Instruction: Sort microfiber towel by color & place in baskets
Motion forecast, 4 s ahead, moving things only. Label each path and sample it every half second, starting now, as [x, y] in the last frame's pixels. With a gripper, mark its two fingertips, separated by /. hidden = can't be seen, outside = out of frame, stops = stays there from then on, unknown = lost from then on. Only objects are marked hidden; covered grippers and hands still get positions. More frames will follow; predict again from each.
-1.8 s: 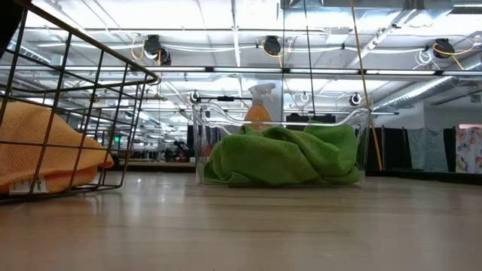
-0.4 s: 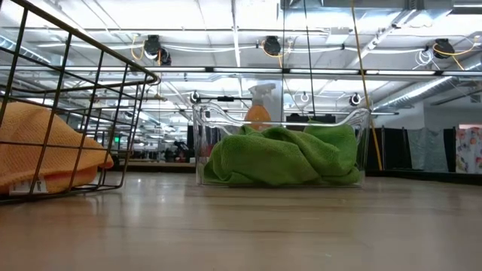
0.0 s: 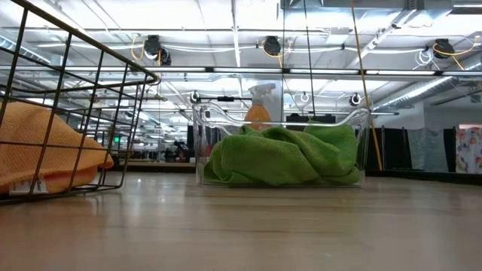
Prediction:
robot's left gripper: outside outside outside outside outside outside [167, 14]/[159, 6] [135, 48]/[126, 41] [124, 49]/[123, 49]
robot's right gripper: outside outside outside outside outside outside [403, 14]/[403, 14] [380, 40]/[380, 40] [380, 47]/[380, 47]

